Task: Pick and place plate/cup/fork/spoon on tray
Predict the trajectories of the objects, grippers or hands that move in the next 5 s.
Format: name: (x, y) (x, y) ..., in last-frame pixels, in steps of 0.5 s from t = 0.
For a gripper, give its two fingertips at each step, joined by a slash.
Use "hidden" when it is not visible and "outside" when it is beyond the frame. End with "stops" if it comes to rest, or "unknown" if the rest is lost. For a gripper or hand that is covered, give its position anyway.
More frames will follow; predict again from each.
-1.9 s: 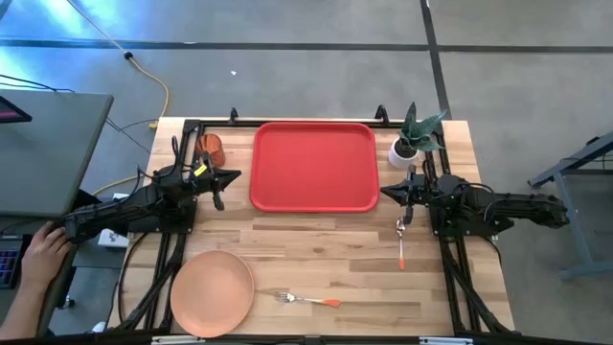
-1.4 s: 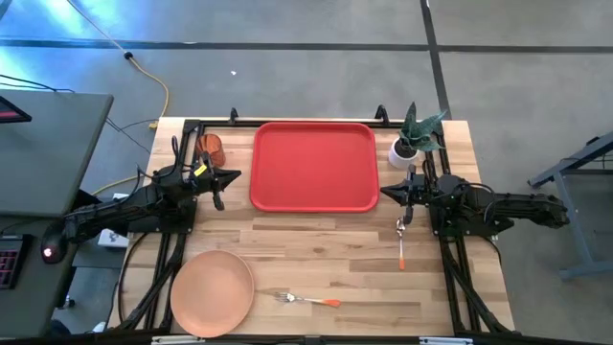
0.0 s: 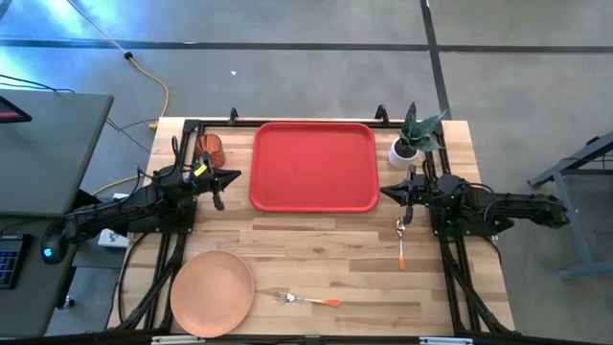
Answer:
robot's left gripper: (241, 173)/(241, 173) (241, 173)/(241, 173) (241, 173)/(241, 173) (232, 160)/(232, 161) (237, 148)/(239, 151) (250, 161)/(253, 168) (242, 143)/(246, 151) (253, 134)/(257, 142) (266, 139)/(269, 148) (273, 142)/(276, 150) (274, 140)/(276, 148)
robot's right gripper: (381, 190)/(381, 190) (381, 190)/(381, 190) (384, 176)/(384, 176) (393, 160)/(393, 160) (384, 176)/(385, 175) (390, 184)/(395, 184) (390, 227)/(395, 225) (363, 236)/(367, 233) (311, 216)/(314, 211) (281, 206)/(283, 201) (296, 208)/(299, 203)

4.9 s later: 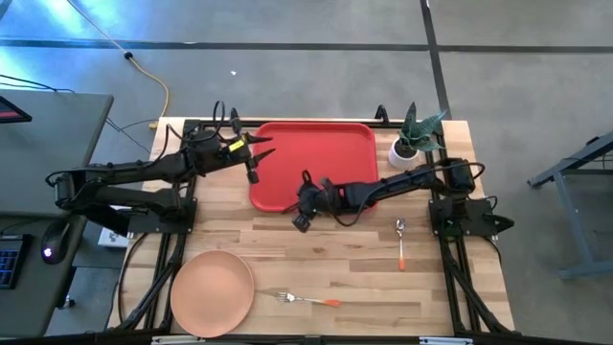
peach plate: (213, 293) (213, 293) (213, 293) (220, 290) (238, 273) (254, 242) (266, 185) (291, 165) (311, 166) stops
orange-handled fork: (307, 300) (307, 300) (307, 300) (307, 300) (316, 300) (327, 299) stops
robot's left gripper: (273, 139)/(275, 147) (263, 164)/(265, 172) (247, 169)/(250, 177) (247, 162)/(250, 171) (247, 160)/(250, 168) (240, 147)/(245, 155) (240, 143)/(245, 150) (242, 141)/(247, 149) (257, 141)/(260, 148) (249, 132)/(254, 139) (244, 142)/(249, 151)
robot's right gripper: (297, 205)/(300, 200) (261, 234)/(264, 229) (240, 264)/(247, 252) (250, 267)/(254, 259) (255, 247)/(255, 247) (263, 203)/(263, 203) (280, 145)/(280, 145) (313, 135)/(313, 135) (341, 152)/(341, 152) (340, 150)/(346, 148) (322, 172)/(328, 169)

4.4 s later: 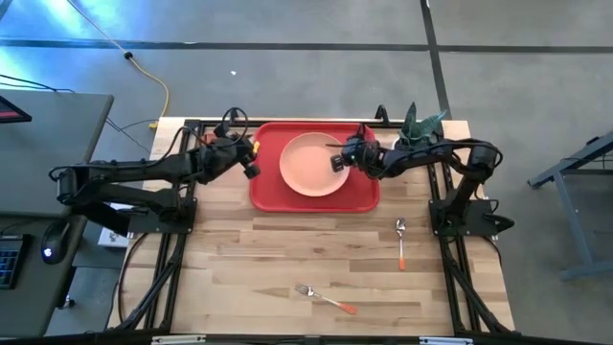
robot's left gripper: (253, 135)/(258, 142) (245, 140)/(250, 149) (245, 149)/(250, 157) (235, 143)/(241, 152) (213, 135)/(220, 143) (211, 136)/(219, 143) (221, 143)/(229, 151) (228, 147)/(235, 154) (235, 149)/(242, 156) (233, 145)/(239, 149) (223, 146)/(228, 149)
robot's right gripper: (341, 150)/(345, 149) (326, 165)/(333, 161) (319, 186)/(324, 181) (287, 155)/(292, 149) (241, 137)/(247, 132) (240, 141)/(247, 137) (258, 160)/(264, 153) (324, 167)/(331, 164) (347, 187)/(349, 186) (346, 191)/(348, 188) (342, 189)/(348, 182)

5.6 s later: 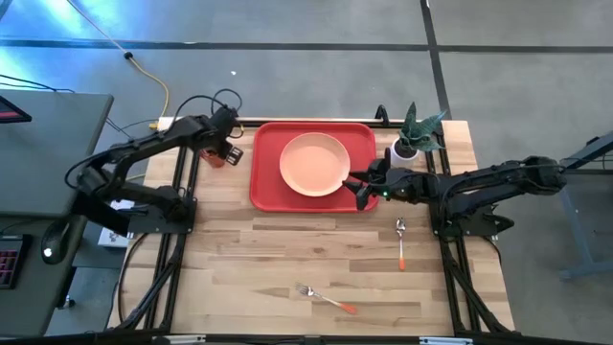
translucent red cup: (211, 150) hidden hidden hidden hidden (266, 131) stops
robot's left gripper: (218, 147)/(224, 151) (228, 144)/(228, 144) (261, 137)/(261, 137) (269, 145)/(269, 147) (266, 139)/(268, 145) (265, 125)/(272, 138) (294, 154)/(300, 168) (294, 144)/(301, 158) (290, 138)/(297, 151) stops
robot's right gripper: (342, 182)/(348, 174) (342, 181)/(348, 174) (342, 181)/(347, 174) (341, 180)/(347, 171) (343, 173)/(350, 166) (352, 174)/(359, 170) (380, 196)/(382, 195) (394, 217)/(396, 216) (398, 238)/(406, 236) (393, 244)/(401, 243) (396, 250)/(397, 249)

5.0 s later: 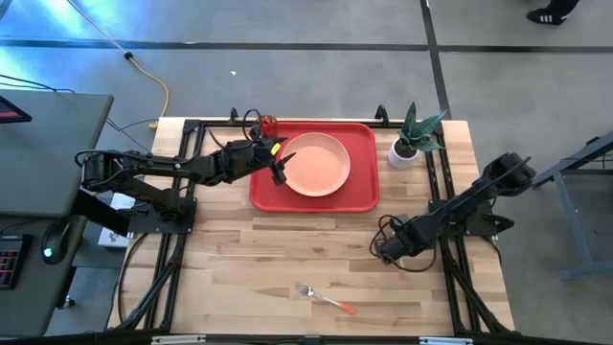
orange-handled spoon: (398, 253) (380, 222) (357, 170) (355, 166) (351, 165) stops
robot's left gripper: (288, 139)/(295, 153) (285, 136)/(293, 150) (277, 127)/(285, 140) (271, 122)/(280, 135) (266, 122)/(275, 135) (261, 124)/(270, 138) (257, 126)/(265, 140) (260, 131)/(268, 146) (277, 156)/(279, 172) (291, 185)/(291, 202) (292, 209)/(290, 227)
robot's right gripper: (396, 250)/(397, 249) (376, 219)/(376, 219) (356, 167)/(356, 167) (353, 164)/(353, 164) (349, 162)/(350, 162) (346, 164)/(350, 164) (335, 173)/(341, 171) (318, 238)/(321, 233) (311, 273)/(313, 266) (314, 290)/(316, 282) (317, 295)/(319, 292)

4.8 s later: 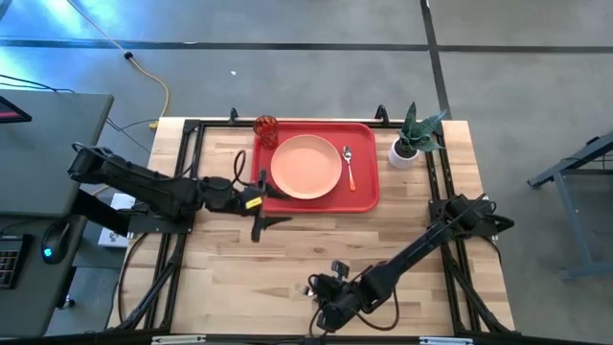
orange-handled fork: (327, 299) (327, 299) (327, 299) (325, 298) (329, 275) (351, 218) (364, 166) stops
robot's left gripper: (294, 199)/(292, 217) (279, 230)/(276, 246) (271, 238)/(270, 253) (281, 249)/(279, 265) (282, 256)/(279, 271) (282, 244)/(282, 260) (274, 236)/(275, 250) (274, 236)/(276, 250) (274, 241)/(276, 256) (278, 237)/(280, 251) (303, 222)/(303, 232)
robot's right gripper: (315, 300)/(317, 293) (324, 279)/(326, 275) (318, 297)/(321, 285) (321, 302)/(324, 292) (320, 283)/(321, 282) (349, 208)/(350, 208) (359, 163)/(359, 163) (362, 163)/(362, 163) (356, 164)/(362, 163) (344, 190)/(350, 184) (335, 223)/(338, 215)

